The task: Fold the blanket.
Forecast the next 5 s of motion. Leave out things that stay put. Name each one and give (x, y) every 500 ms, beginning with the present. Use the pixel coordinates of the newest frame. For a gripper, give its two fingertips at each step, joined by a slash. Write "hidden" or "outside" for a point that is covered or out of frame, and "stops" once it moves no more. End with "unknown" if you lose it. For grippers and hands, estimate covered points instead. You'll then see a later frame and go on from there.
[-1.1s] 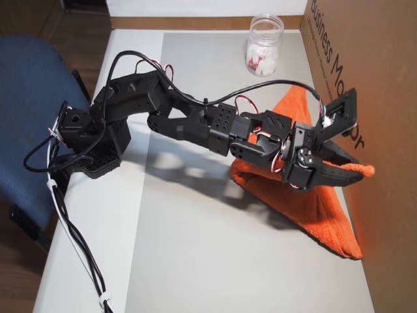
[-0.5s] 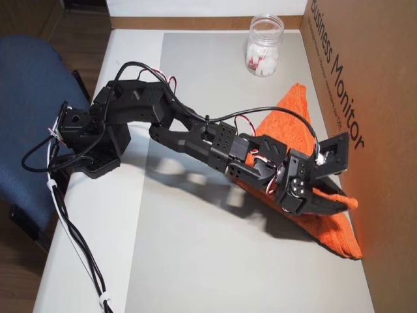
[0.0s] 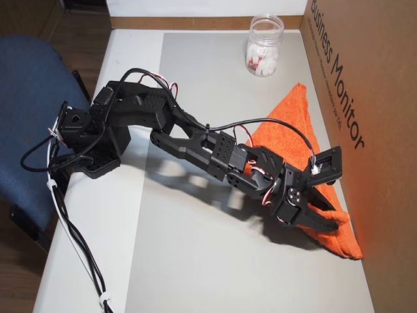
black robot gripper: (338, 227)/(338, 216) (339, 241)/(337, 213) (349, 211)/(347, 187) (332, 176)/(332, 170) (320, 174)/(320, 168) (312, 172)/(312, 166) (304, 170)/(304, 164) (307, 159)/(307, 153) (312, 140)/(312, 134) (290, 131)/(290, 125) (255, 118)/(256, 112)

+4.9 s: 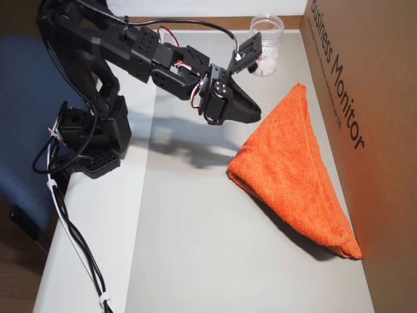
black robot gripper: (260, 118)/(261, 113) (235, 116)/(237, 111) (211, 125)/(213, 120) (192, 136)/(194, 131) (184, 150)/(186, 145) (176, 156)/(178, 151) (167, 158)/(170, 153) stops

